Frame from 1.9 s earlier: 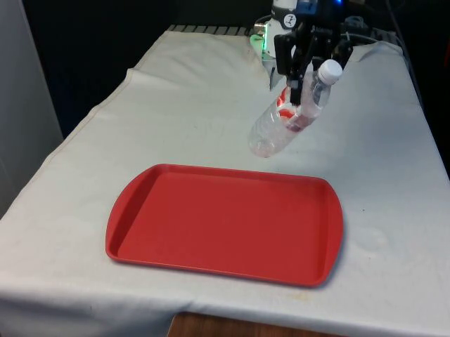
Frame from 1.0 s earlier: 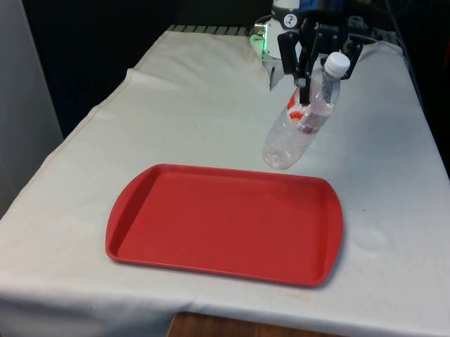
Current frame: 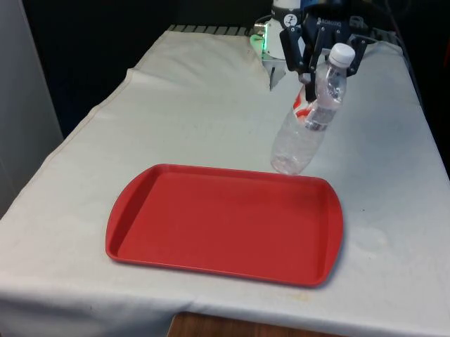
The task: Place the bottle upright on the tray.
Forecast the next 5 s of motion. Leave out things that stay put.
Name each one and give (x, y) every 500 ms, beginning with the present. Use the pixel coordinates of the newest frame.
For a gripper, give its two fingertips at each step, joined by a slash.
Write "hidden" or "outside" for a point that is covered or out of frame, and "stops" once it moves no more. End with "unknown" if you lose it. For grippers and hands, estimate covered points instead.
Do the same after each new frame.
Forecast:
clear plastic bottle with white cap: (312, 113) (320, 110) (322, 110) (317, 109) (311, 108) (301, 110) (296, 113) (287, 119) (268, 128) (242, 138) (224, 145)
black two-finger gripper: (310, 100)/(330, 105) (317, 96)/(337, 101) (318, 95)/(337, 100) (312, 94)/(332, 99) (306, 93)/(327, 97) (294, 95)/(317, 99) (287, 97)/(312, 100) (278, 104)/(302, 106) (259, 114)/(283, 117) (232, 124)/(256, 128) (213, 131)/(236, 135)

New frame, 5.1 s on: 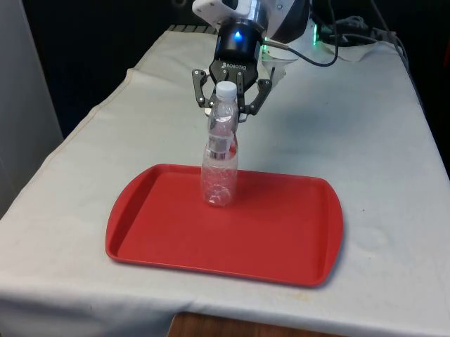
black two-finger gripper: (210, 132)/(233, 136) (210, 133)/(233, 137) (210, 133)/(233, 138) (208, 132)/(236, 137) (201, 127)/(245, 135) (197, 123)/(252, 132) (202, 121)/(258, 129) (210, 115)/(266, 121) (214, 109)/(269, 114) (215, 102)/(269, 107) (215, 99)/(269, 104)

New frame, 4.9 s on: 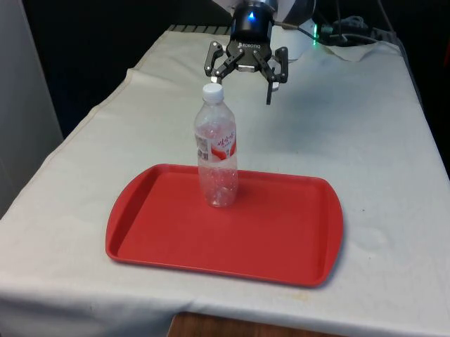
black two-finger gripper: (215, 99)/(269, 104) (215, 99)/(269, 104) (215, 99)/(269, 104) (215, 99)/(269, 104) (215, 99)/(269, 104) (215, 99)/(269, 104) (213, 101)/(266, 106) (212, 103)/(265, 110) (211, 105)/(263, 112) (207, 107)/(258, 114) (203, 107)/(250, 116)

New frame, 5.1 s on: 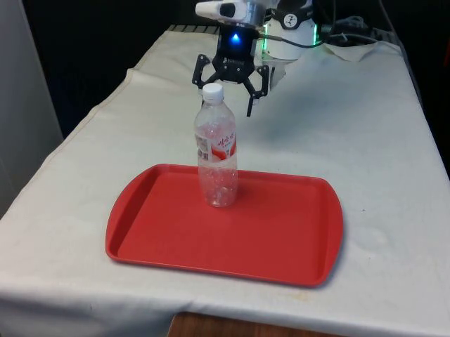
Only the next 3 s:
black two-finger gripper: (202, 107)/(248, 116) (198, 106)/(240, 115) (193, 102)/(236, 111) (194, 96)/(236, 106) (193, 81)/(235, 91) (194, 61)/(236, 70) (194, 43)/(236, 51)

